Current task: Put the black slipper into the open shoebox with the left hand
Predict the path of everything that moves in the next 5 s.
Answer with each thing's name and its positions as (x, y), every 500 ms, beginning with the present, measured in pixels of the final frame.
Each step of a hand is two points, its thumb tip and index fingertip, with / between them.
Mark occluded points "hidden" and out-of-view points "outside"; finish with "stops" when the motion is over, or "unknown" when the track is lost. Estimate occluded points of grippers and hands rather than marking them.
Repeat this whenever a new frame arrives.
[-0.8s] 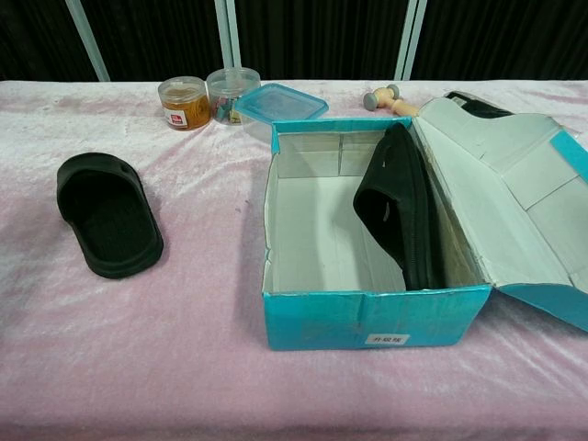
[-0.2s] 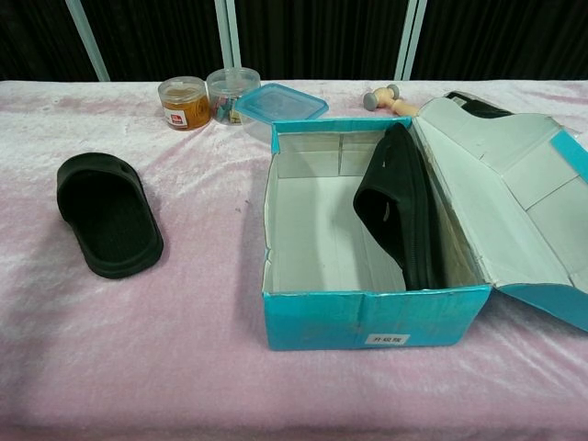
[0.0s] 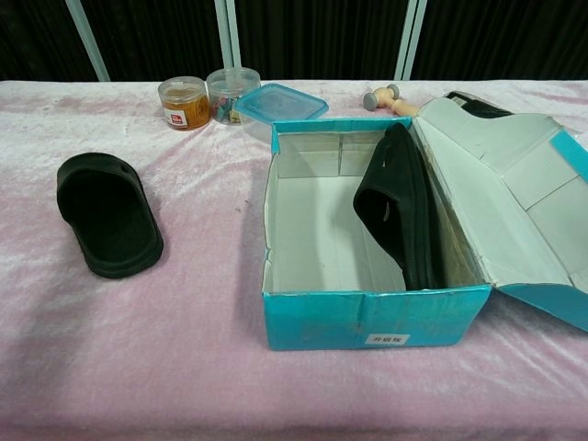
black slipper: (109, 215) (109, 215) (109, 215) (114, 218) (117, 215) (177, 144) (273, 135) (345, 154) (365, 182) (366, 192) (368, 192)
black slipper: (399, 208) (399, 208) (399, 208) (399, 208) (399, 208) (399, 208) (399, 208) (399, 208) (398, 209) (390, 210) (379, 212)
five-fingered robot hand: outside outside (105, 182)/(93, 131) (111, 192)/(104, 146) (107, 183)/(120, 143) (159, 107)/(177, 53) (251, 94)/(269, 35) (321, 110)/(338, 54) (341, 136)/(355, 82) (350, 149)/(354, 85) (351, 147)/(343, 85)

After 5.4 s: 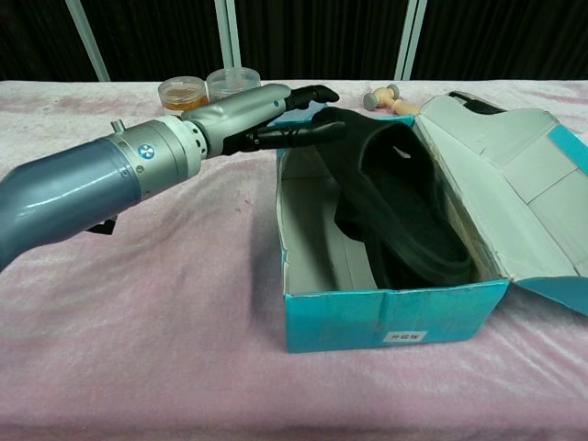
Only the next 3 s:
black slipper: (394, 195) (354, 210) (342, 219) (339, 220) (327, 224) (322, 217) (320, 212)
turquoise shoebox with hinged lid: (424, 222) (424, 222) (424, 222) (423, 223) (421, 224) (415, 219) (412, 217)
five-fingered robot hand: (344, 128)/(337, 98) (330, 69)/(326, 46) (386, 108)/(384, 86) (391, 160)/(400, 139) (373, 195)/(387, 164) (329, 136)/(338, 93) outside

